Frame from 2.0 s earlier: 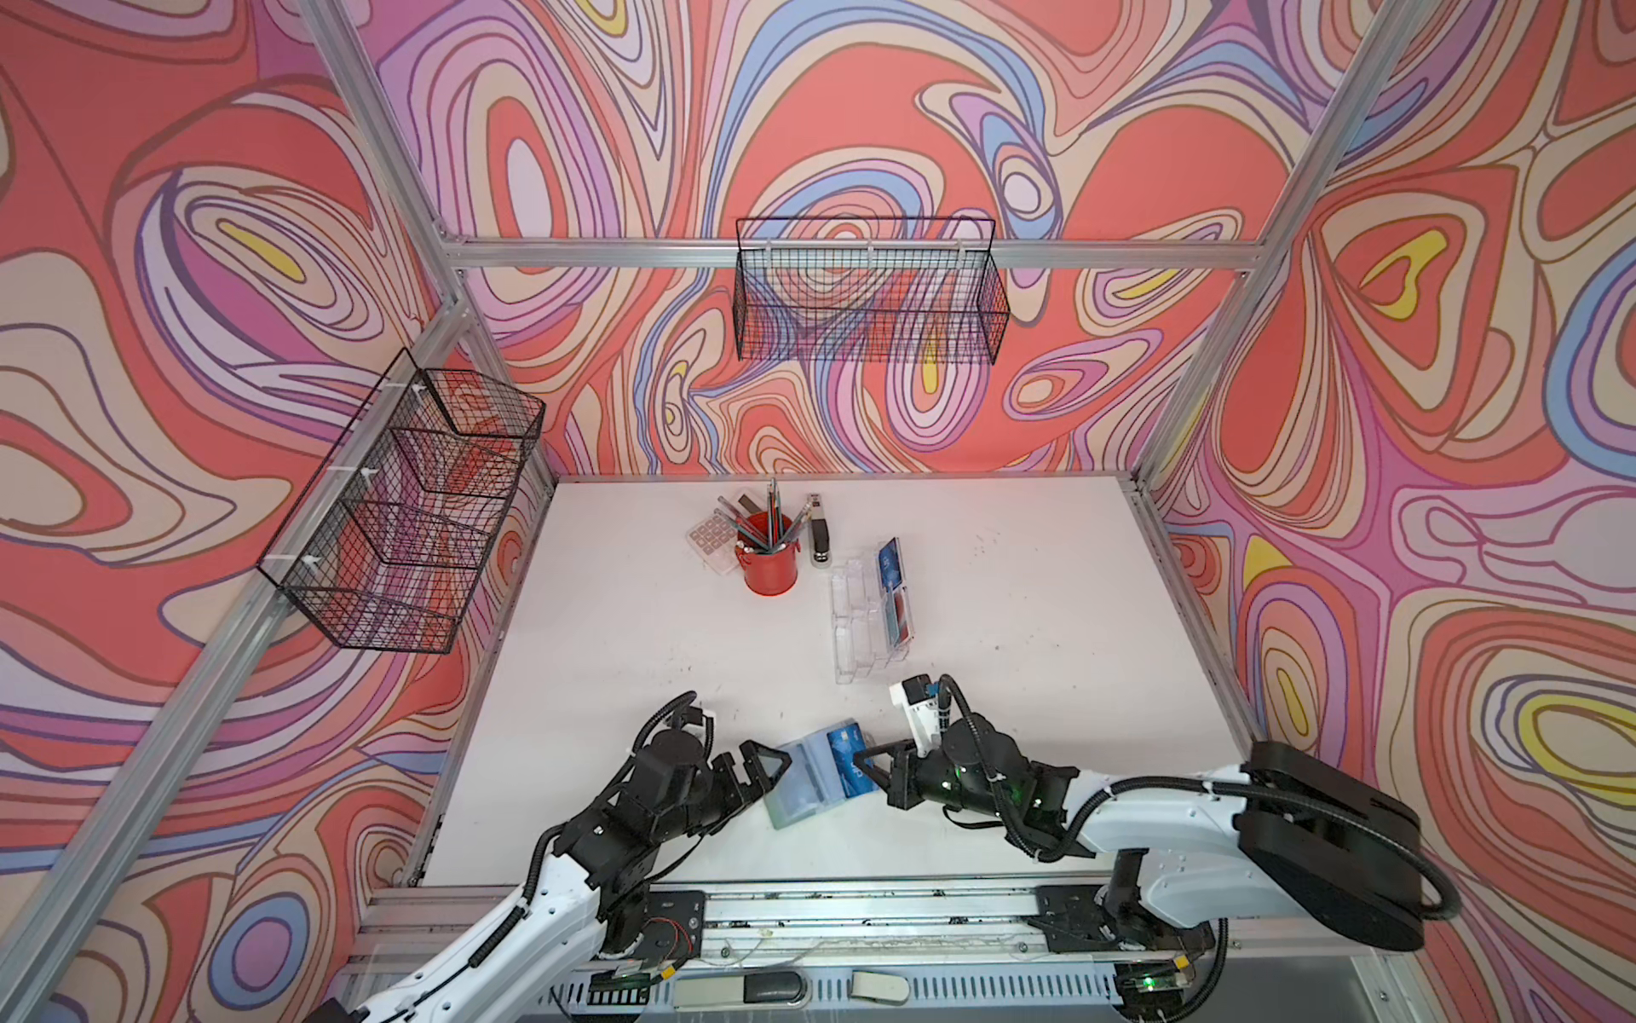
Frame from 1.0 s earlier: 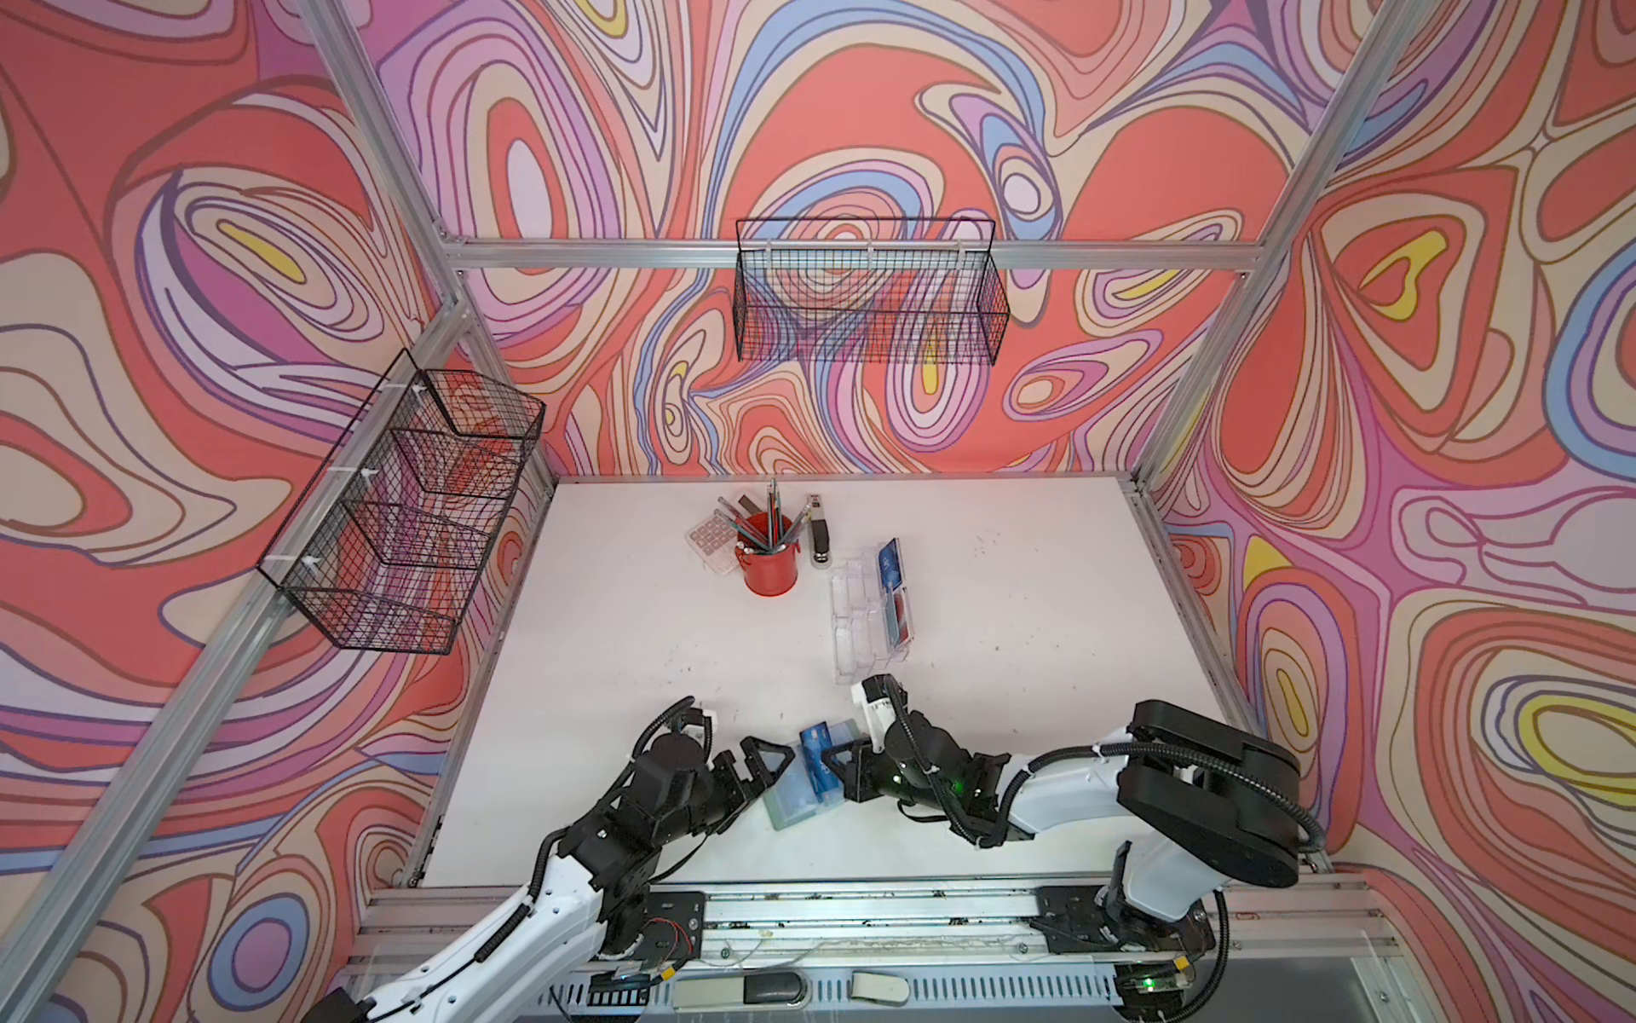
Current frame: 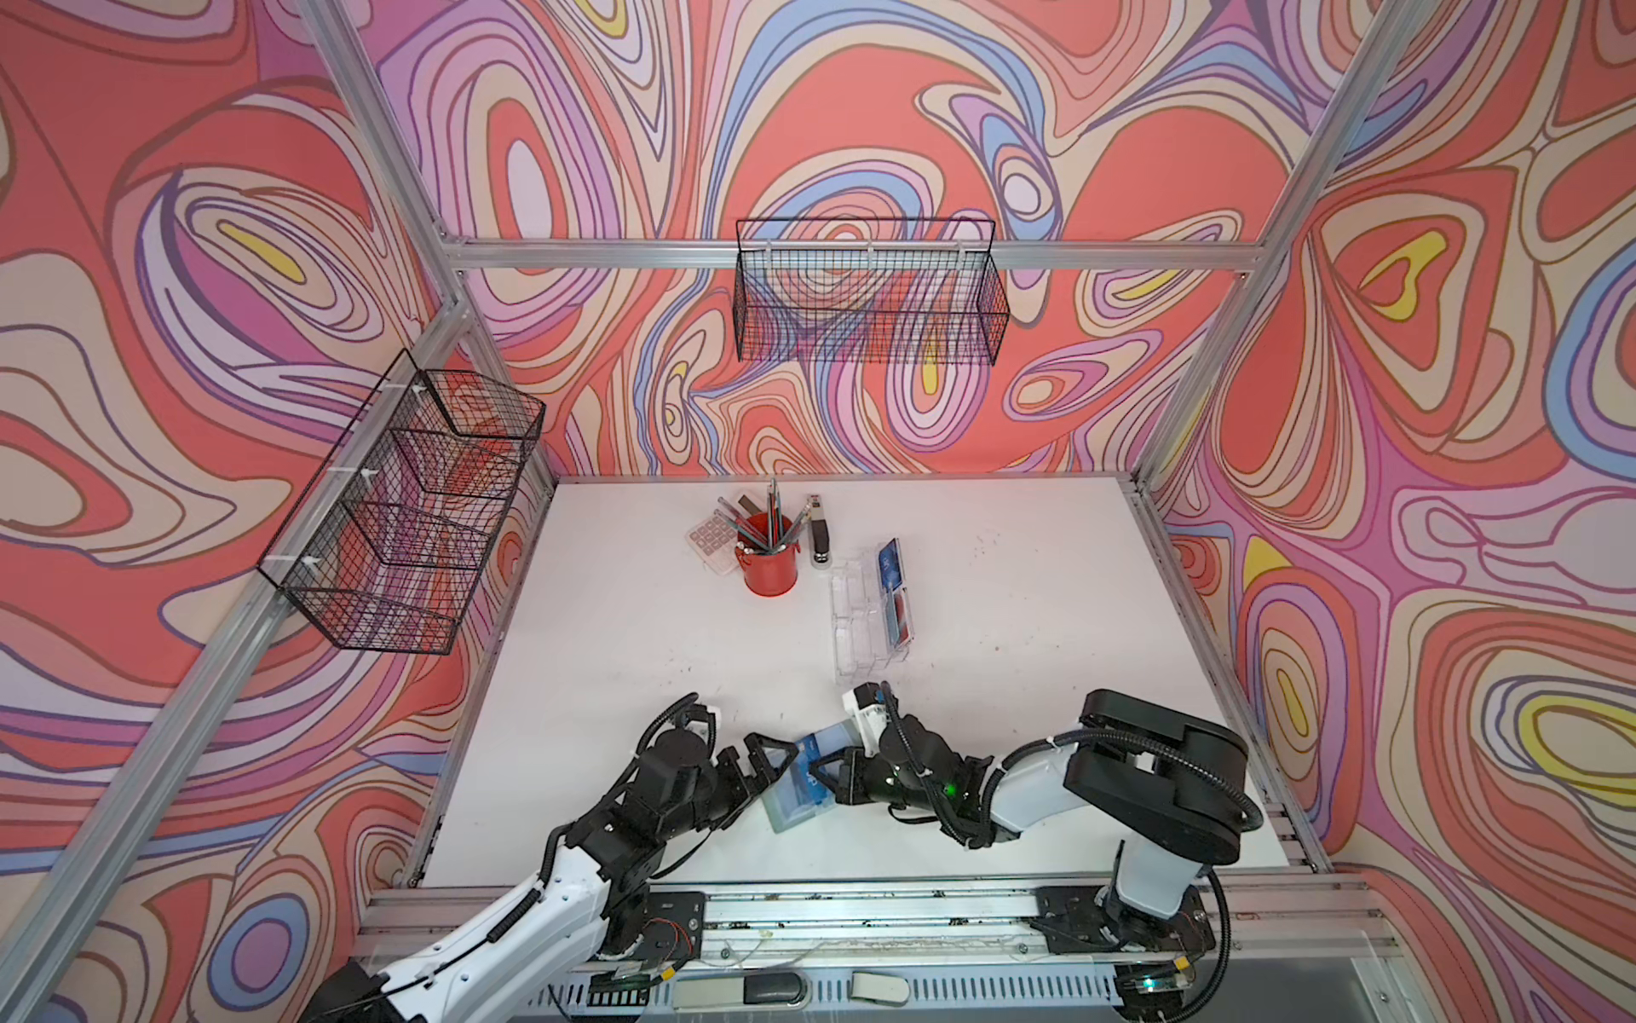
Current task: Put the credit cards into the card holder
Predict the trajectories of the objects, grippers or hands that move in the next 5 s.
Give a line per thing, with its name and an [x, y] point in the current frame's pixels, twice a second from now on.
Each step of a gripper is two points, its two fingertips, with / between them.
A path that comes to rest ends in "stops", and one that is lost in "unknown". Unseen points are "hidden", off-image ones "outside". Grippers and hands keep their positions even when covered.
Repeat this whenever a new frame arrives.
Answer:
robot's left gripper: [761, 784]/[795, 751] [764, 782]/[798, 749] [764, 782]/[798, 750] [765, 781]/[799, 749] [766, 781]/[801, 749] [779, 797]/[812, 763] [776, 781]/[804, 754] [781, 743]/[815, 716] [749, 743]/[776, 728] [756, 776]/[756, 775] [769, 778]/[769, 778]
robot's right gripper: [811, 768]/[811, 768] [814, 770]/[814, 770] [814, 773]/[814, 773] [811, 776]/[816, 775] [834, 762]/[848, 761] [816, 768]/[826, 766] [795, 788]/[802, 786] [797, 776]/[805, 775] [812, 770]/[820, 769] [800, 771]/[810, 770] [815, 769]/[826, 768]

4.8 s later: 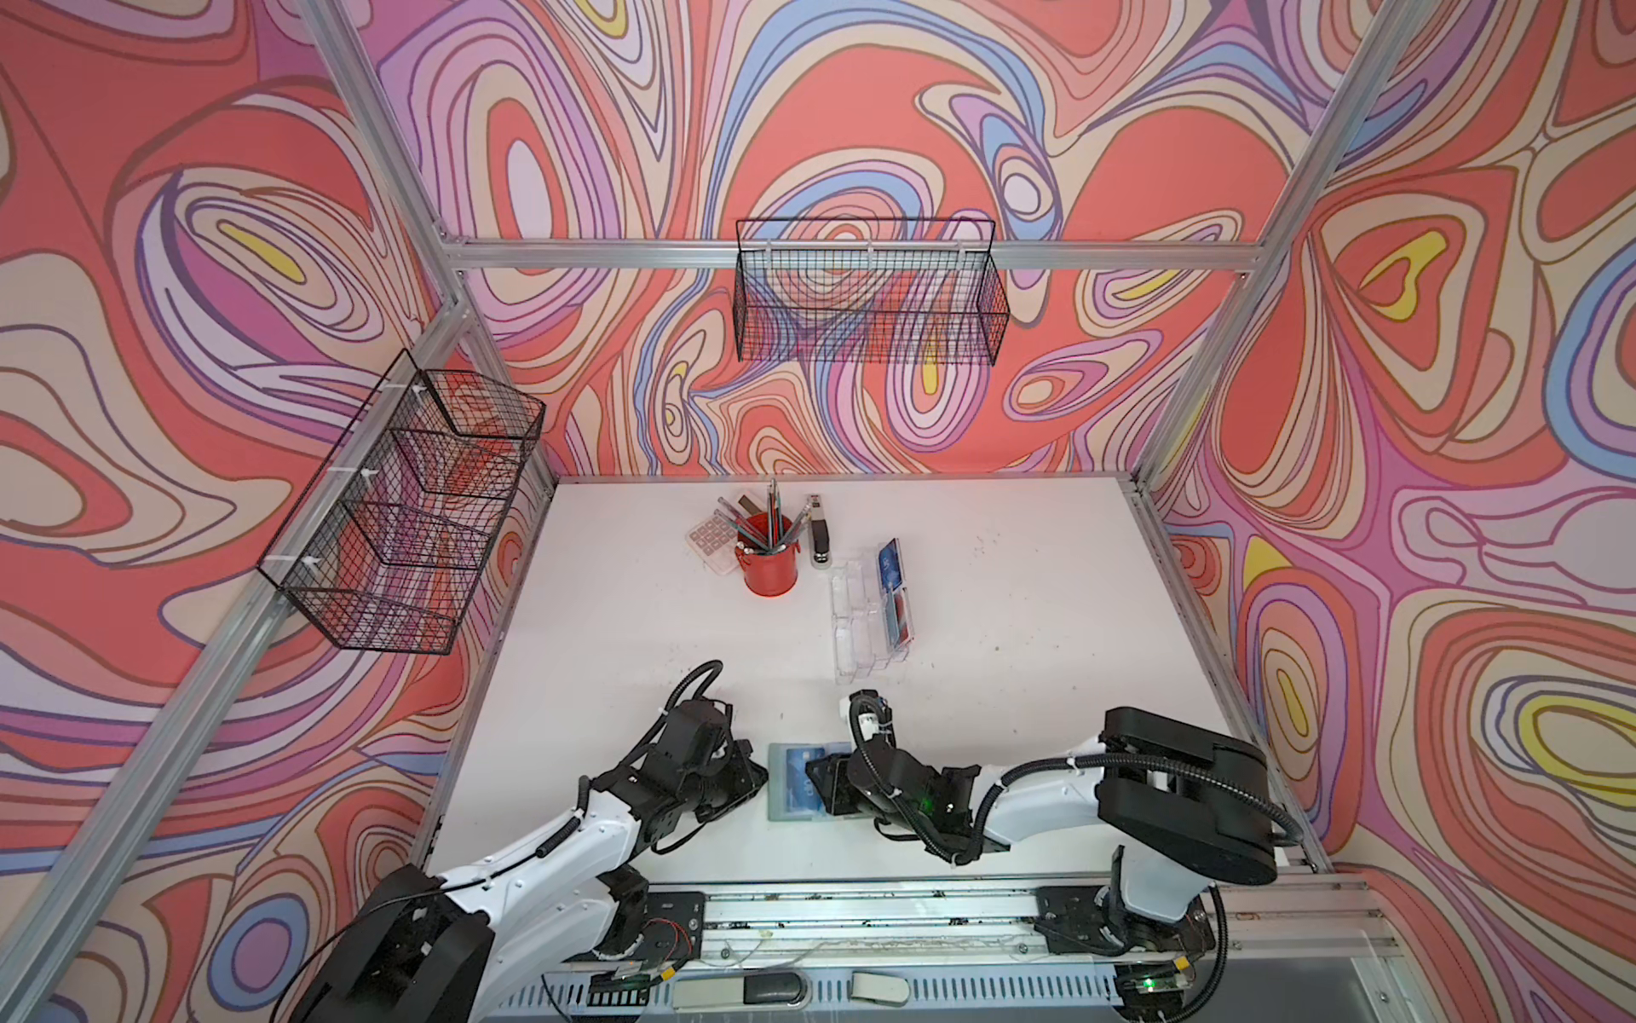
robot's left gripper: [766, 777]/[766, 777] [777, 776]/[777, 776] [786, 772]/[787, 772] [782, 769]/[782, 769] [750, 788]/[755, 785] [774, 787]/[775, 787] [777, 779]/[777, 779] [758, 769]/[804, 745] stops
robot's right gripper: [808, 767]/[818, 766] [823, 765]/[835, 765] [815, 764]/[829, 763] [803, 765]/[816, 764] [813, 773]/[828, 772] [804, 772]/[815, 771] [804, 766]/[817, 765] [842, 749]/[863, 749] [841, 759]/[863, 758] [852, 755]/[876, 755] [839, 759]/[861, 758]

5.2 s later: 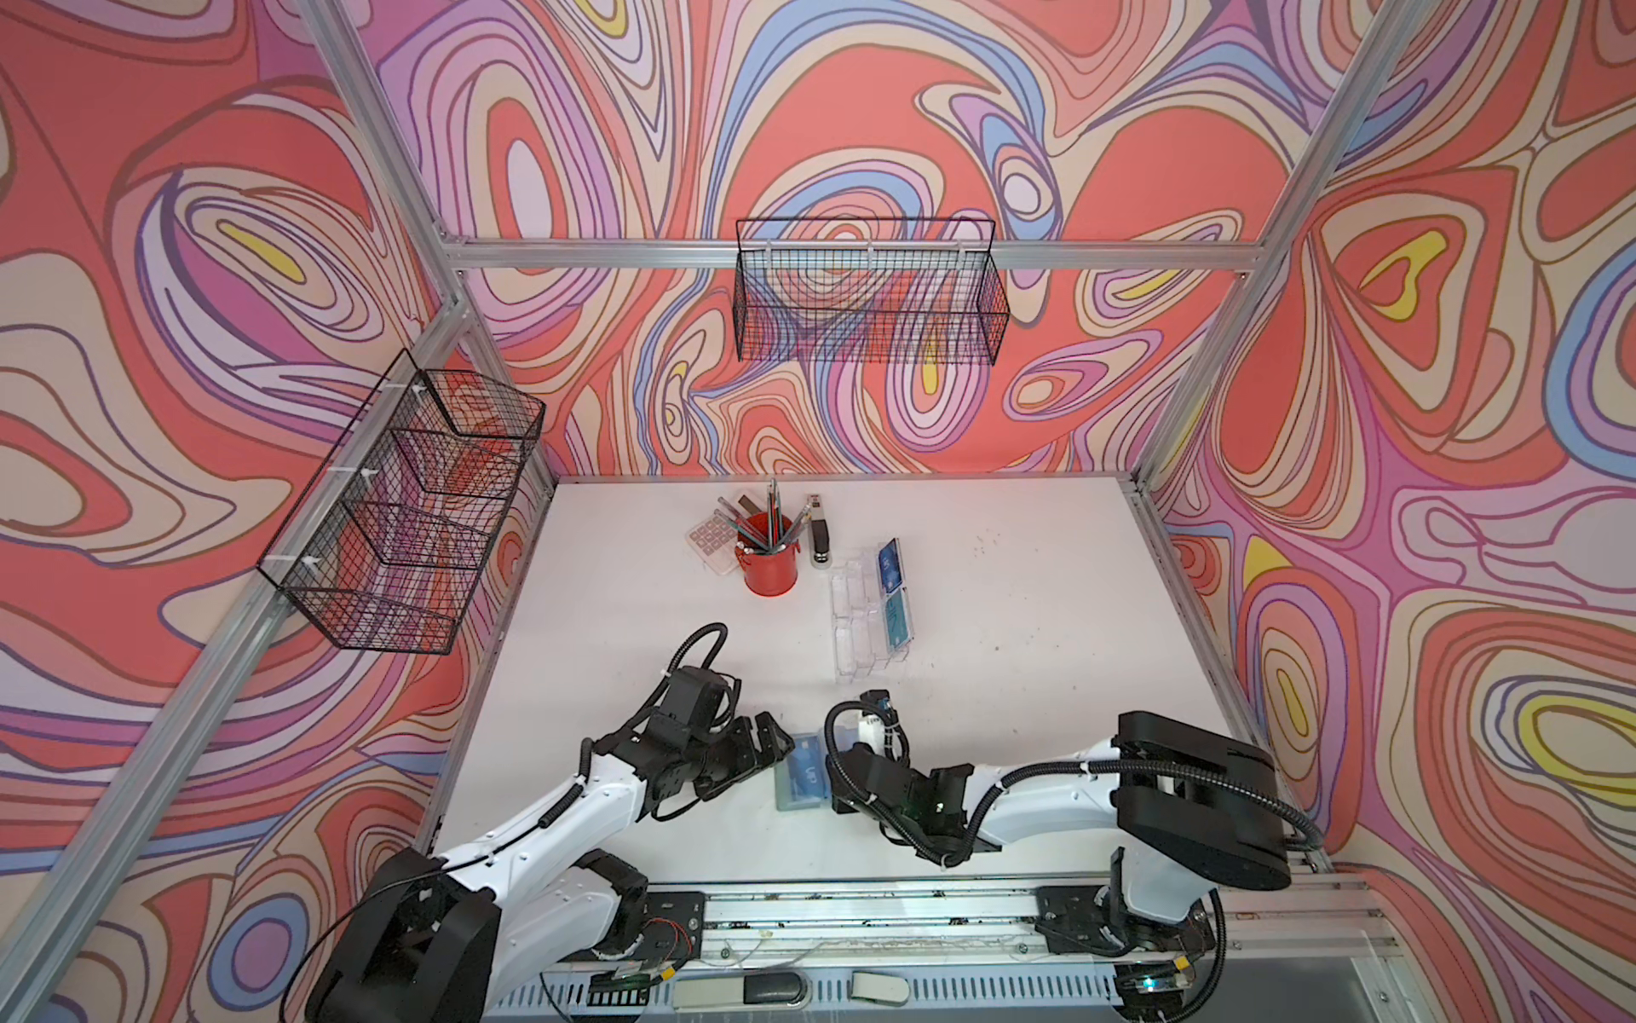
blue credit card: [808, 770] [787, 780] [787, 779] [787, 777] [782, 780] [774, 783] [774, 783] [773, 783] [772, 783] [772, 783] hidden
robot's right gripper: [827, 760]/[849, 759] [797, 765]/[816, 764] [779, 777]/[794, 776] [816, 754]/[836, 753] [828, 761]/[848, 760] [818, 764]/[837, 762] [806, 767]/[825, 765] [801, 759]/[820, 757] [792, 768]/[810, 766] stops

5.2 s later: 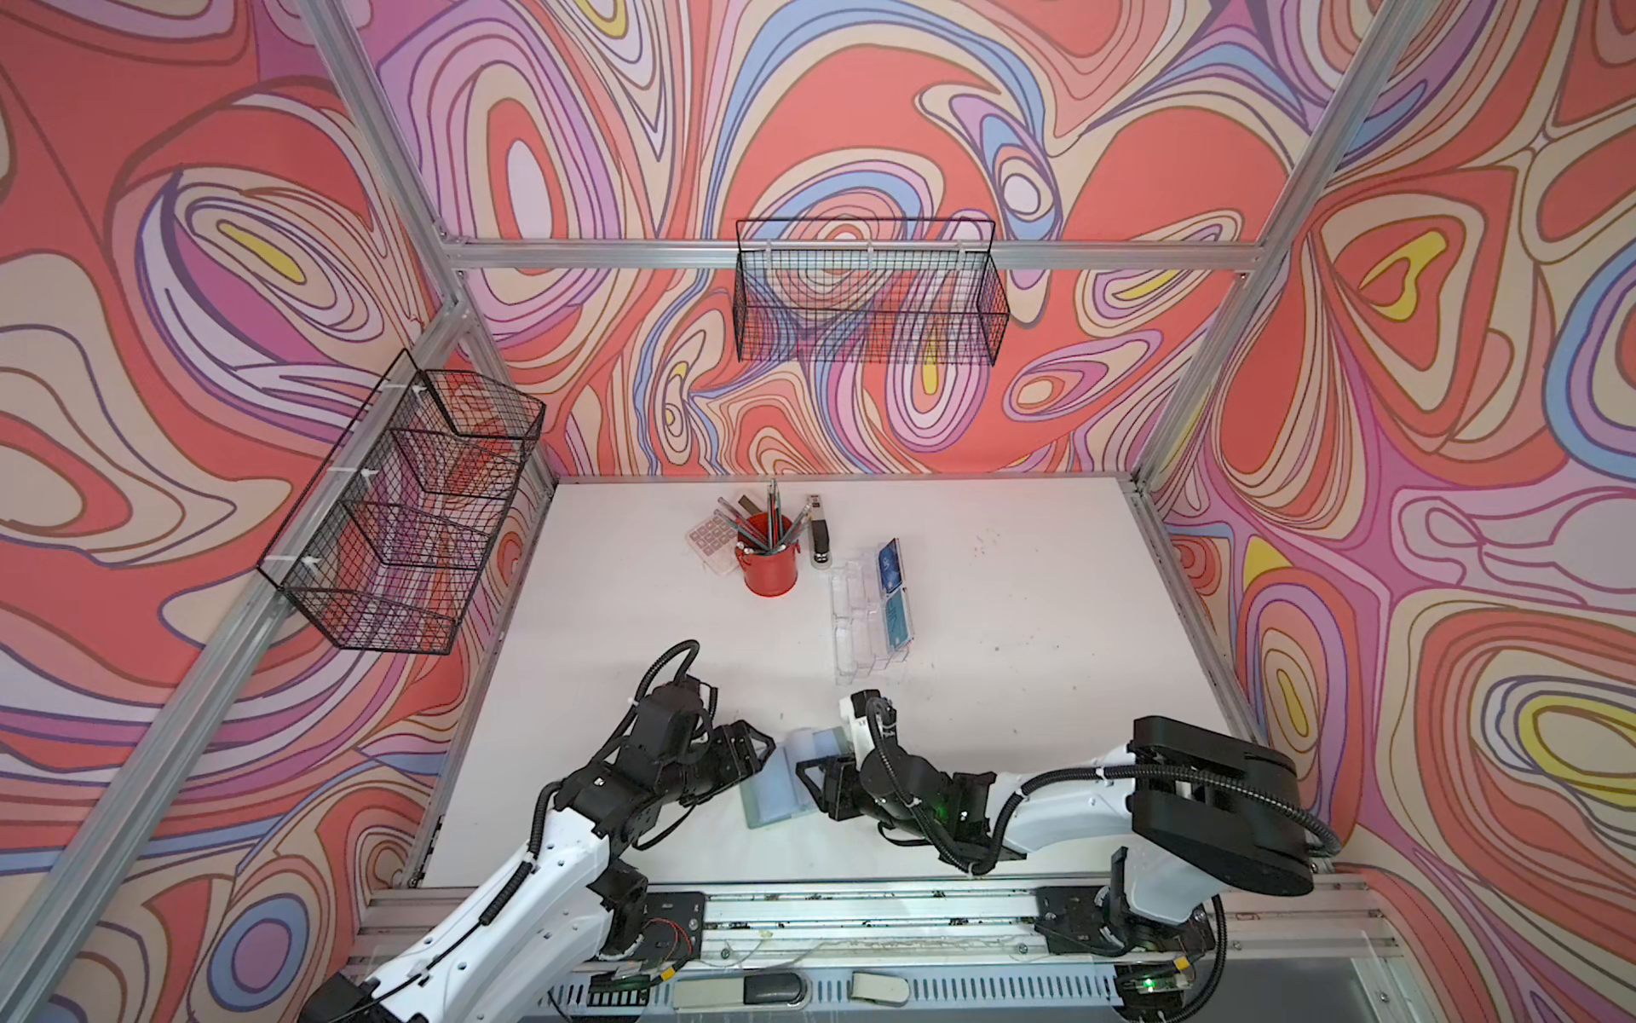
green card holder wallet: [798, 777] [798, 777] [795, 777] [795, 777] [791, 741] stops
robot's left gripper: [739, 763]/[773, 744] [743, 766]/[770, 749] [699, 773]/[729, 750] [707, 781]/[736, 759] [711, 781]/[740, 758] [669, 744]/[725, 718] [636, 755]/[696, 726] stops
robot's right gripper: [798, 767]/[818, 764] [843, 742]/[863, 742] [802, 790]/[814, 787] [783, 833]/[798, 827] [781, 781]/[794, 778] [808, 694]/[830, 691] [916, 600]/[941, 605] [885, 606]/[900, 607] stops

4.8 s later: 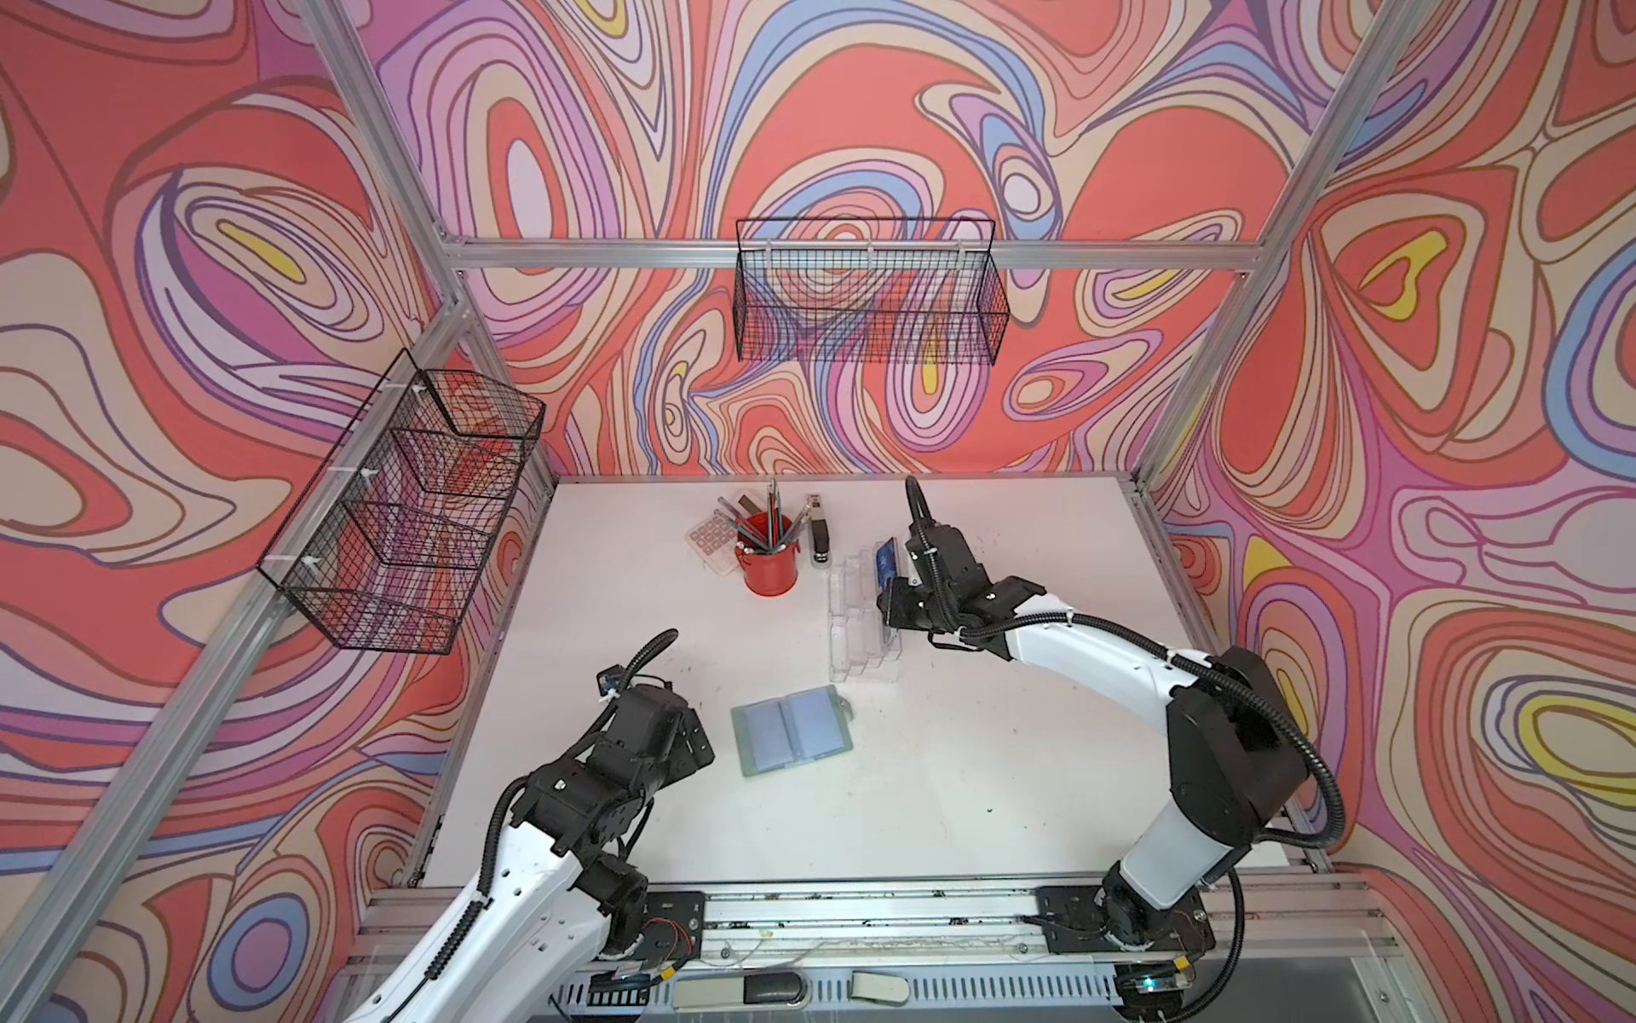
black credit card: hidden hidden [897, 606] [866, 659] [837, 691] [809, 709] [795, 716] [789, 720] [783, 725] stops
robot's left gripper: [637, 757]/[697, 729] [637, 757]/[698, 729] [641, 755]/[701, 728] [664, 766]/[722, 739] [703, 763]/[743, 743] [710, 762]/[746, 744] [711, 763]/[747, 745] [716, 764]/[749, 747] [723, 760]/[748, 747] [736, 751]/[750, 743] [741, 748]/[749, 744]
robot's right gripper: [879, 601]/[892, 602] [885, 599]/[892, 599] [901, 593]/[901, 593] [929, 609]/[929, 609] [812, 711]/[812, 711] [794, 704]/[794, 704] [797, 701]/[797, 701] [788, 709]/[788, 709] [789, 716]/[789, 716] [782, 720]/[782, 720] [774, 718]/[774, 718]

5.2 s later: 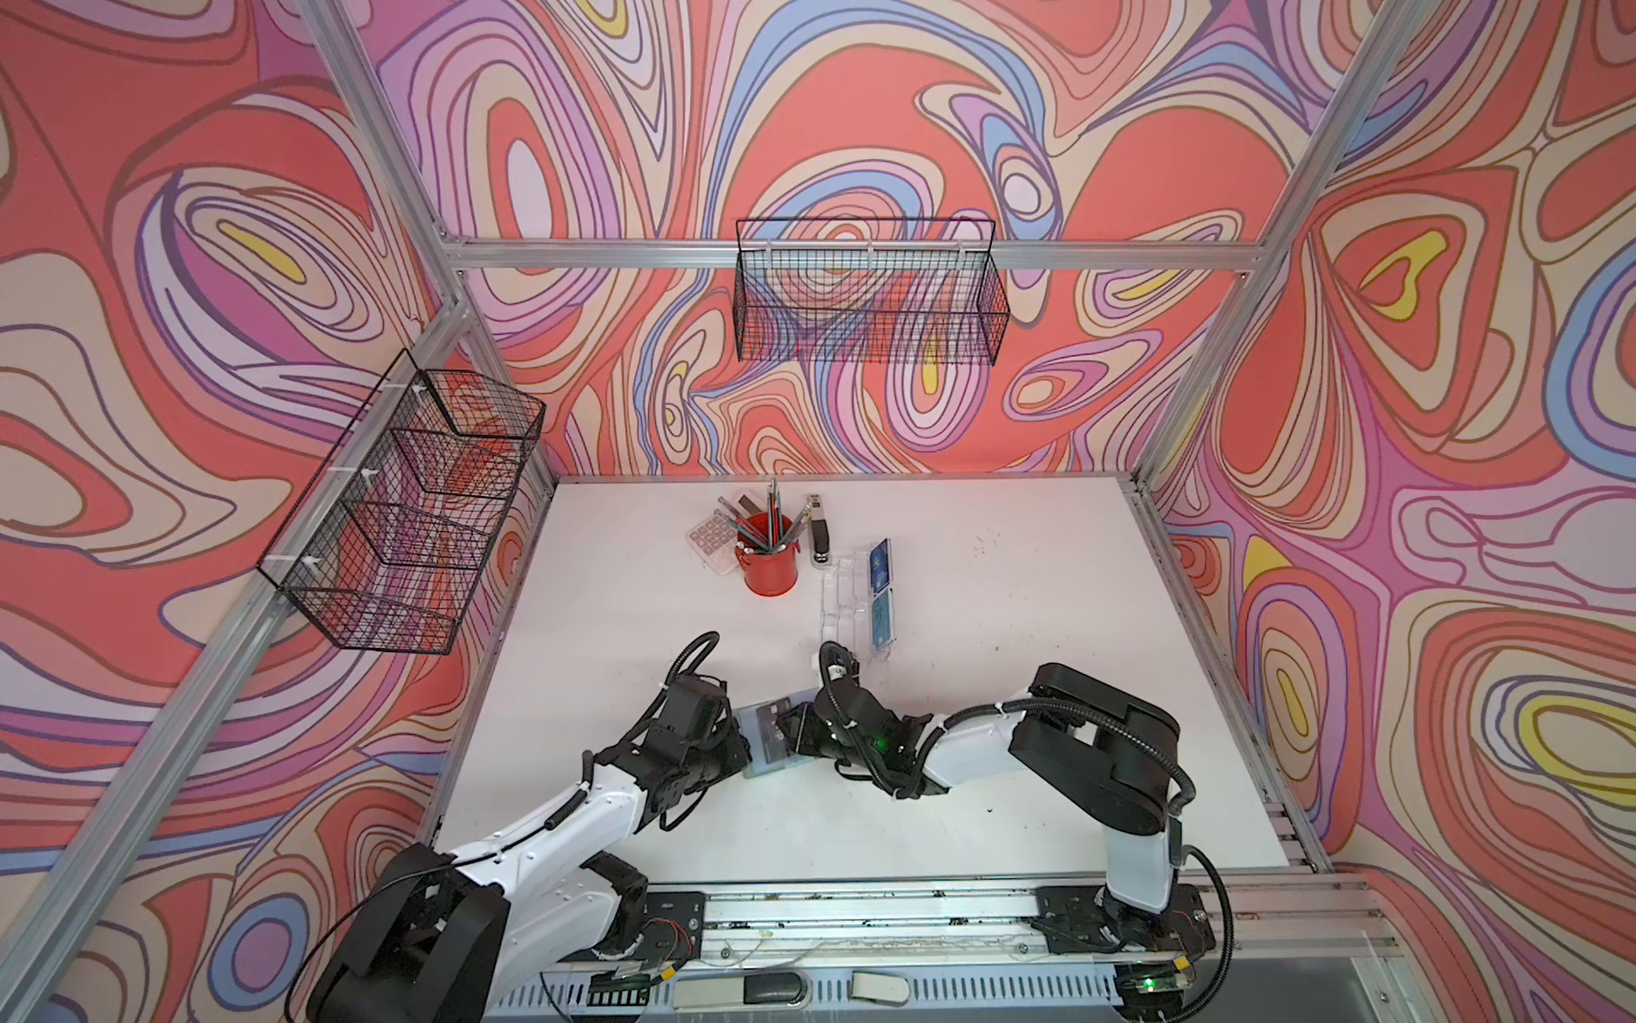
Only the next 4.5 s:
green card holder wallet: [787, 731] [812, 728] [835, 722] [846, 719] [842, 720] [836, 721] stops
black credit card: [780, 729] [799, 725] [819, 721] [831, 719] [829, 720] [815, 721] [805, 730] stops
robot's left gripper: [739, 749]/[748, 745] [734, 753]/[746, 748] [743, 754]/[751, 750] [747, 747]/[756, 743] [771, 745]/[776, 744] [787, 736]/[790, 735] [786, 747]/[789, 746] [764, 739]/[779, 734] [729, 741]/[780, 728] [737, 756]/[788, 741]
robot's right gripper: [779, 720]/[784, 721] [791, 716]/[810, 718] [811, 707]/[842, 708] [835, 694]/[870, 697] [825, 708]/[853, 710] [809, 713]/[831, 714] [797, 721]/[821, 720] [814, 720]/[844, 720] [844, 723]/[880, 724] [838, 727]/[873, 727]

